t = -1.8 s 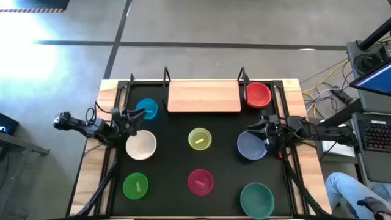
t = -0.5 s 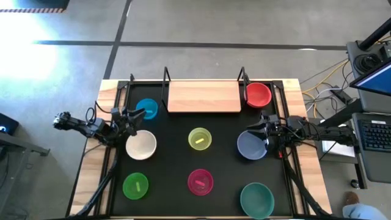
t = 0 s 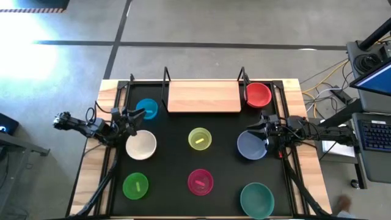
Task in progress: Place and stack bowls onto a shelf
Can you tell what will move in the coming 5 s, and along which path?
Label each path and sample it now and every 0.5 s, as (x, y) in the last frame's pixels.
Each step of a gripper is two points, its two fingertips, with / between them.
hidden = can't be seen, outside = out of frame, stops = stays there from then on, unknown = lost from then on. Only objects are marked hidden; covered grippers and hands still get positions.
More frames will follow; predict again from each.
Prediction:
right gripper: (247, 128)/(248, 131) (247, 128)/(248, 131) (247, 128)/(248, 131) (247, 128)/(248, 131) (247, 128)/(248, 131) (247, 127)/(248, 131) (247, 126)/(248, 129) (249, 119)/(250, 122) (251, 111)/(251, 114) (253, 109)/(253, 114) (255, 109)/(254, 117)

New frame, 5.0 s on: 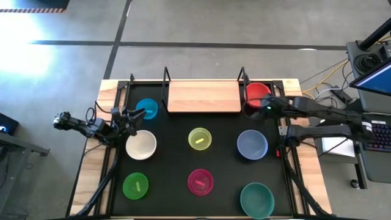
red bowl: (258, 95) (258, 95) (258, 95) (262, 94) (266, 94) (269, 91) (257, 72) (225, 81) (224, 85) (224, 88) (225, 90)
right gripper: (255, 109)/(254, 117) (256, 100)/(250, 113) (257, 98)/(247, 111) (257, 98)/(251, 107) (258, 97)/(254, 103) (260, 95)/(258, 98) (252, 81)/(250, 84) (225, 92)/(224, 95) (224, 95)/(222, 98) (222, 98)/(221, 101) (223, 96)/(221, 102)

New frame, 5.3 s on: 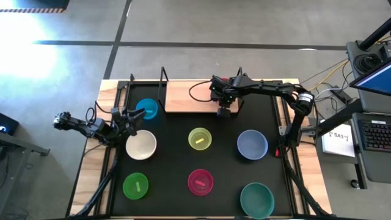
slate blue bowl: (252, 145) (252, 145) (252, 145) (252, 145) (252, 143) (245, 138) (224, 119) (223, 89) (225, 81) (225, 84) (227, 88)
right gripper: (224, 95)/(220, 103) (228, 100)/(223, 110) (236, 125)/(229, 134) (244, 146)/(236, 155) (246, 148)/(240, 156) (240, 148)/(238, 151) (225, 131)/(223, 134) (223, 100)/(221, 103) (225, 91)/(223, 94) (224, 94)/(222, 97) (227, 95)/(224, 101)

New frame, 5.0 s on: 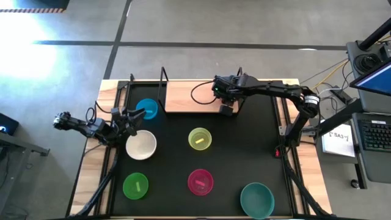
teal bowl: (257, 200) (257, 200) (257, 200) (257, 200) (257, 200) (258, 200) (257, 195) (242, 157) (231, 114) (227, 79) (225, 82)
right gripper: (227, 95)/(224, 101) (228, 94)/(222, 103) (225, 125)/(219, 136) (246, 174)/(239, 184) (251, 195)/(238, 199) (248, 198)/(241, 200) (245, 197)/(242, 199) (237, 167)/(234, 169) (230, 126)/(227, 129) (227, 90)/(224, 94) (225, 92)/(223, 95)

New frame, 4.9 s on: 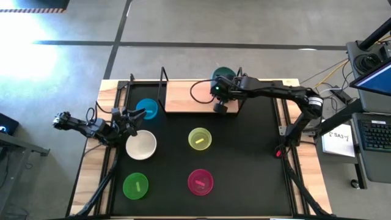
teal bowl: (225, 81) (227, 85) stops
left gripper: (145, 112)/(145, 109) (145, 112)/(145, 109) (145, 112)/(145, 109) (145, 112)/(145, 109) (145, 111)/(144, 108) (144, 111)/(143, 108) (148, 115)/(147, 111) (155, 120)/(154, 117) (155, 132)/(156, 127) (148, 149)/(154, 139) (149, 153)/(154, 145)
right gripper: (224, 91)/(222, 94) (226, 95)/(224, 98) (228, 94)/(224, 101) (229, 93)/(222, 102) (223, 110)/(216, 121) (222, 113)/(215, 125) (222, 115)/(215, 127) (222, 116)/(216, 127) (223, 117)/(218, 128) (225, 118)/(220, 129) (225, 118)/(222, 130)

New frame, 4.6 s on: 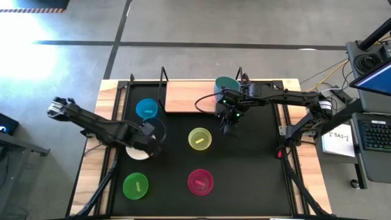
white bowl: (141, 145) (143, 145) (146, 145) (161, 146) (191, 157) (197, 166) (206, 166) (213, 163) (216, 156) (219, 148) (223, 122)
left gripper: (147, 153)/(154, 142) (149, 153)/(154, 145) (151, 153)/(154, 149) (162, 156)/(164, 153) (181, 164)/(183, 161) (189, 174)/(191, 170) (196, 174)/(197, 171) (201, 170)/(202, 167) (205, 163)/(203, 157) (209, 155)/(201, 146) (209, 139)/(199, 130)
right gripper: (225, 118)/(221, 129) (225, 118)/(222, 130) (225, 118)/(223, 130) (223, 119)/(227, 133) (216, 131)/(221, 147) (217, 144)/(227, 155) (216, 148)/(228, 159) (221, 153)/(228, 159) (226, 152)/(229, 155) (229, 148)/(231, 151) (228, 129)/(231, 132)

